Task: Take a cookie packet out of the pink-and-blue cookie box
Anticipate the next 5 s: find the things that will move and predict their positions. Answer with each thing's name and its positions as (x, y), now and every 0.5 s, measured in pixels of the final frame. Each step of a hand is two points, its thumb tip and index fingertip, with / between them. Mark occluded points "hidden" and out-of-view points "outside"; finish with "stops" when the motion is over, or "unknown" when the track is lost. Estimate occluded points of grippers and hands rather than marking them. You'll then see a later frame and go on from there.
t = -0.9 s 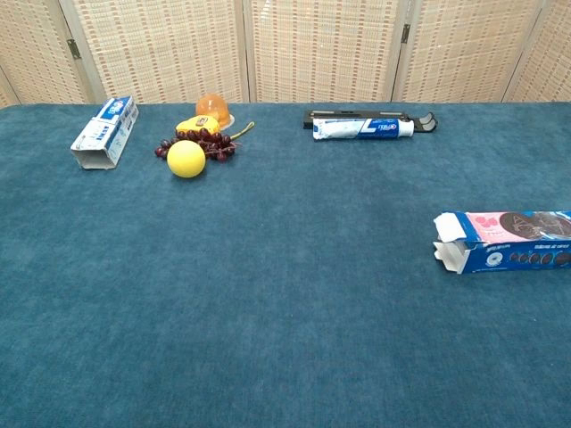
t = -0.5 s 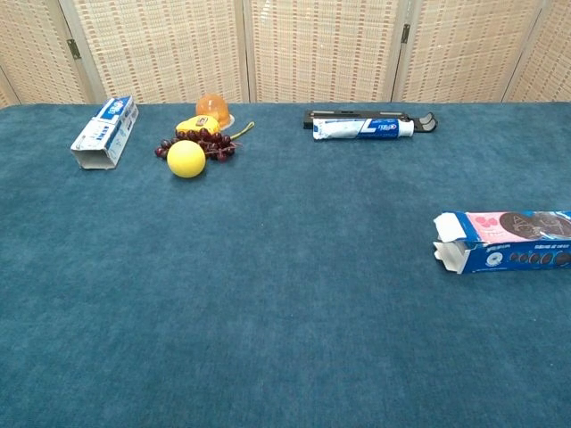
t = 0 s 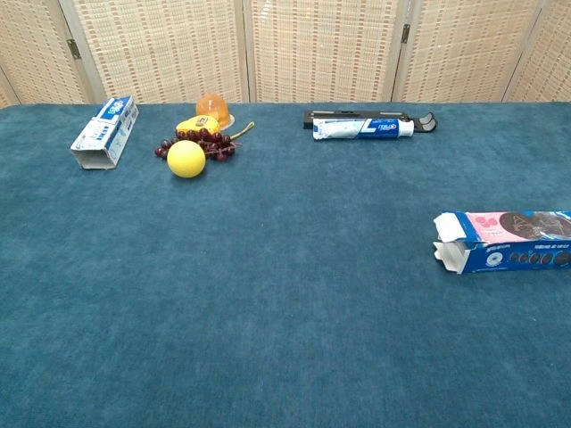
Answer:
pink-and-blue cookie box: (516, 241) (516, 241) (515, 240) (514, 238) (508, 225) (510, 188) (509, 126) (507, 83) (491, 56) (476, 129) (486, 213)
blue cookie packet: hidden hidden hidden hidden hidden hidden (456, 158) (453, 154) (419, 180) (396, 192) (395, 195)
black hand: outside outside outside outside outside outside outside outside outside (565, 81)/(547, 61) (559, 111)/(558, 96)

